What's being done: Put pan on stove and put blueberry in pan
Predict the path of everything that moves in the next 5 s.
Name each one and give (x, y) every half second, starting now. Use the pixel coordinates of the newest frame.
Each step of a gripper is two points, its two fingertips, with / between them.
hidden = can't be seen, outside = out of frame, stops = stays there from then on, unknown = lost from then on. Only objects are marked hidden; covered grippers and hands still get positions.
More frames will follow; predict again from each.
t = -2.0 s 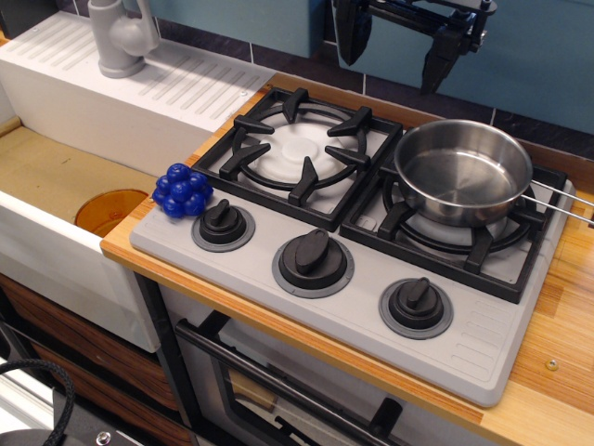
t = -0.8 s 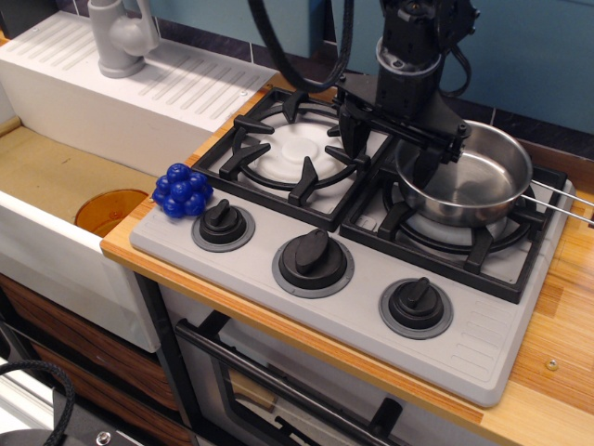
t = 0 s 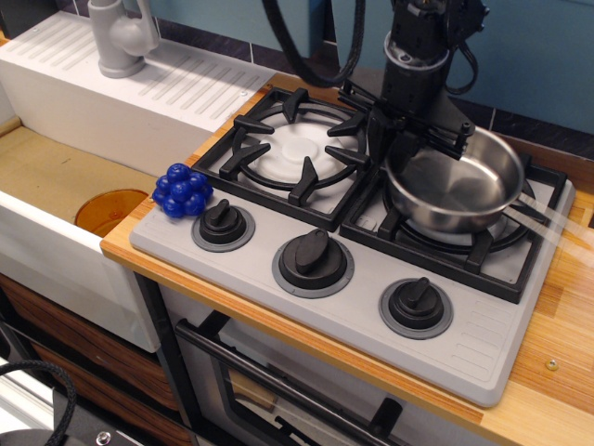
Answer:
steel pan with wire handle: (458, 179) (451, 165) (443, 136) (412, 109) (366, 90) (324, 80) (298, 101) (290, 116) (284, 125) stops
black robot gripper: (378, 163)/(394, 172) (383, 135)/(397, 143) (382, 98)/(396, 105) (354, 69)/(366, 76) (310, 52)/(322, 57) (271, 44)/(282, 48) (246, 67)/(257, 72) (239, 62)/(258, 74) (236, 42)/(273, 70) (242, 27)/(288, 61) (224, 33)/(275, 70)

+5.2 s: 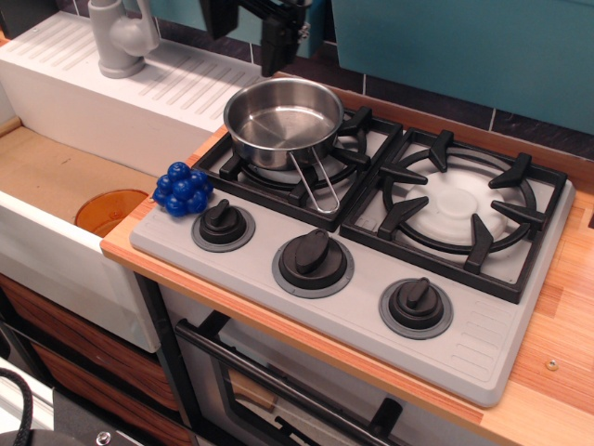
blue toy blueberry cluster: (182, 190) (182, 190) (182, 190) (182, 190) (182, 190) (182, 190) (179, 186) (172, 186) (167, 171) (168, 113) (198, 56)
black robot gripper: (214, 38)/(267, 75) (160, 83)/(216, 125) (133, 138)/(190, 178) (142, 165)/(197, 205) (146, 166)/(198, 204) (146, 163)/(196, 200) (152, 172)/(200, 205) (153, 184)/(199, 213) (147, 170)/(195, 201) (147, 114)/(199, 150) (174, 56)/(228, 93)

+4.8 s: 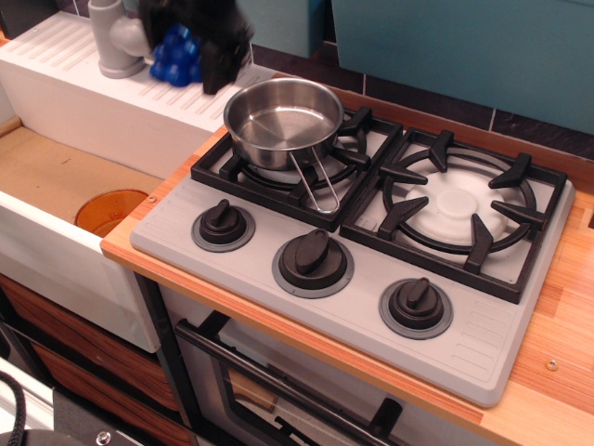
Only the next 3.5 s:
blue toy blueberry cluster: (179, 57) (227, 56) (276, 56) (300, 115) (281, 127) stops
black robot gripper: (155, 56)/(210, 93) (204, 57)/(256, 92) (252, 58)/(303, 91) (254, 58)/(307, 97) (251, 66)/(304, 107) (253, 67)/(310, 109) (267, 84)/(330, 124) (267, 79)/(331, 120)

